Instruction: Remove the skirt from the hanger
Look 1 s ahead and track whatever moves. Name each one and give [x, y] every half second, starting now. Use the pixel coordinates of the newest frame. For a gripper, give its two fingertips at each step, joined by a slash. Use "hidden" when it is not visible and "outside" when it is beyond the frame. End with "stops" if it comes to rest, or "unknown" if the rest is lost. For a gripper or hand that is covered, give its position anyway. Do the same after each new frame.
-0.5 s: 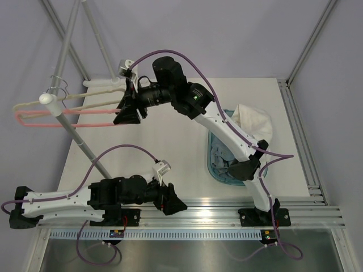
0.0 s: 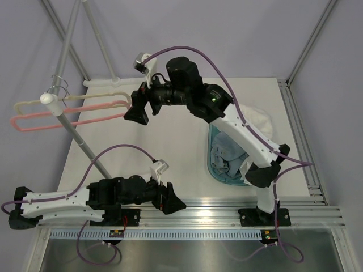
robot's left gripper: [174, 196]/[185, 205] [175, 189]/[189, 197] [182, 168]/[196, 173]
robot's right gripper: [125, 117]/[136, 98] [206, 134]/[227, 125] [225, 165]/[244, 167]

